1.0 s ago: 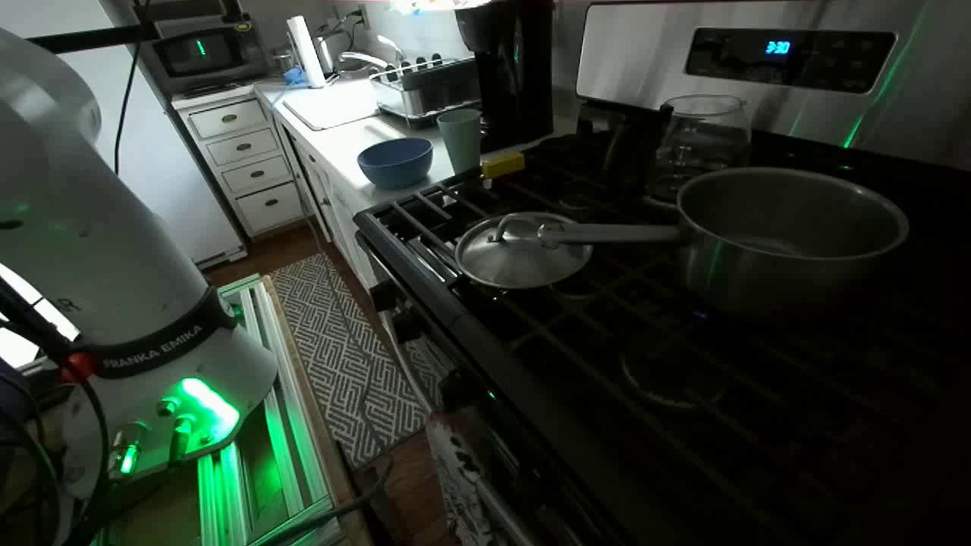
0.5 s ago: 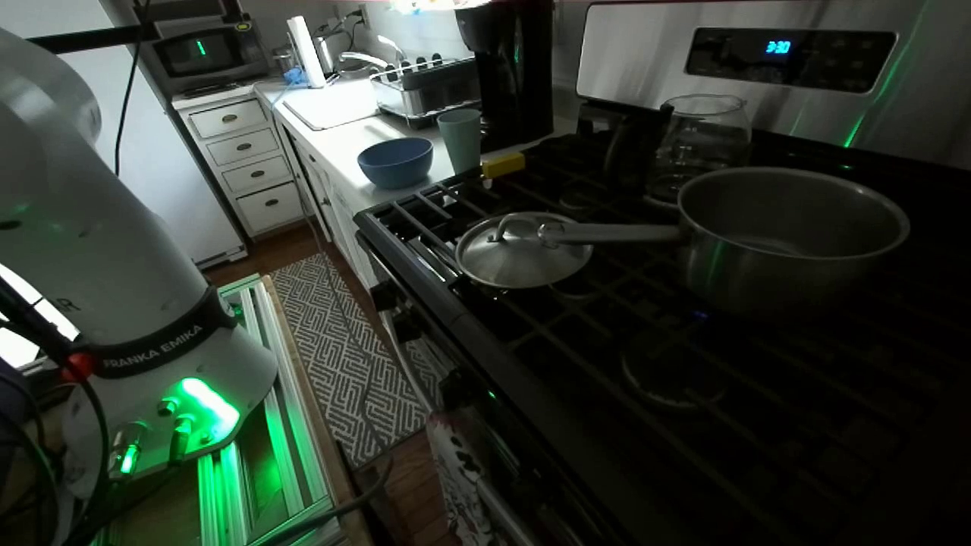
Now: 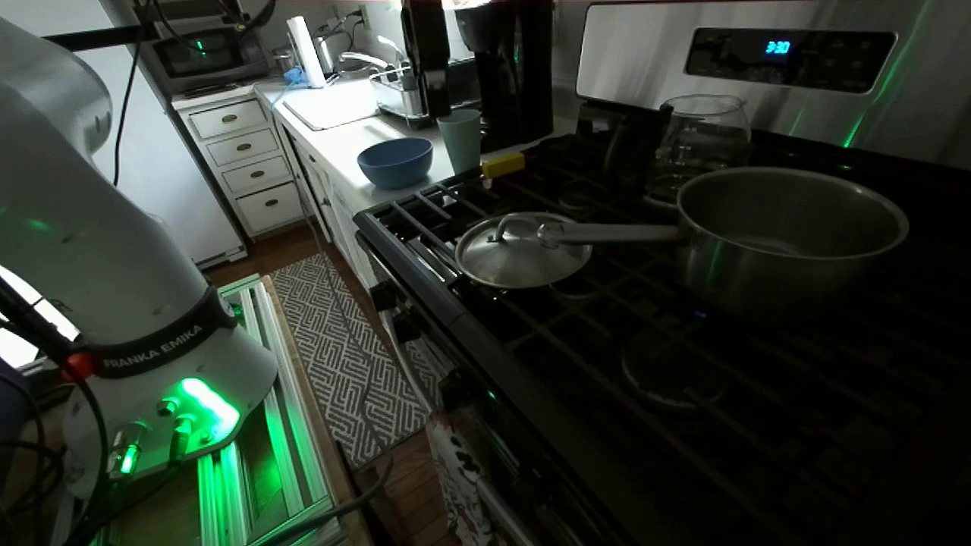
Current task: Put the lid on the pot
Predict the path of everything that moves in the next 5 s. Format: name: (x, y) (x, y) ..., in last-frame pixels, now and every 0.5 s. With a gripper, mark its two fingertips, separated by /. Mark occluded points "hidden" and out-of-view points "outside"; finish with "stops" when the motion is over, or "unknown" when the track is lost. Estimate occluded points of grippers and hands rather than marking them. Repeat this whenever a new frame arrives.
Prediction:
steel pot lid: (523, 249) (523, 249) (523, 249) (523, 248) (518, 239) (524, 206) (565, 150) (631, 140) (721, 168) (770, 192) (790, 205)
gripper: (441, 116)/(435, 113) (449, 135)/(447, 126) (512, 221)/(515, 191) (522, 235)/(528, 208) (516, 232)/(519, 222) (509, 192)/(511, 188) (564, 113)/(567, 111) (587, 108)/(590, 106) (699, 124)/(705, 119) (756, 174)/(761, 169) (749, 166)/(764, 151)

